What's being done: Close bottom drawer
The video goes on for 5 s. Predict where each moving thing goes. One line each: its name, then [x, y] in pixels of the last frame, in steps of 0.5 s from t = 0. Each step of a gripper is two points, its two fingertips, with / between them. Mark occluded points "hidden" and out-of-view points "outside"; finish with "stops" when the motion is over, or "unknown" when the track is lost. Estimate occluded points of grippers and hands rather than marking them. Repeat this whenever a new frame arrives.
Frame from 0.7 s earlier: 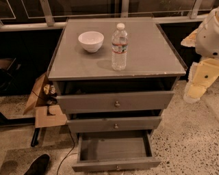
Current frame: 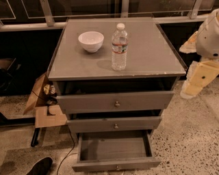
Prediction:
robot gripper with yellow fingers: [180, 50]/[185, 96] [170, 82]/[173, 112] [160, 115]/[162, 129] [153, 137]/[155, 141] [153, 142]/[154, 145] [157, 152]/[158, 155] [159, 160]/[159, 162] [155, 168]/[156, 171] [151, 173]/[152, 174] [147, 174]/[148, 174] [146, 174]/[147, 174]

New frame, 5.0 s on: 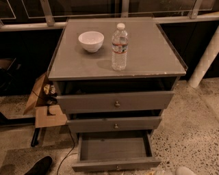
gray wooden drawer with knob: [115, 150] [115, 150] [115, 150] [115, 150] [115, 150] [115, 149] [115, 146] [115, 143] [115, 140] [114, 137] [114, 136]
robot gripper with yellow fingers: [146, 174]/[147, 174] [144, 174]/[145, 174] [141, 172]/[142, 174] [138, 169]/[138, 173] [136, 165]/[136, 168] [136, 162]/[136, 165] [135, 158]/[134, 161] [133, 153]/[132, 156] [131, 149]/[130, 151] [130, 143]/[130, 146] [130, 140]/[129, 143]

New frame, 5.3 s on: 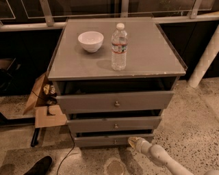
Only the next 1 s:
robot gripper with yellow fingers: [129, 138]/[129, 140] [128, 139]/[128, 141] [128, 142]/[128, 145]

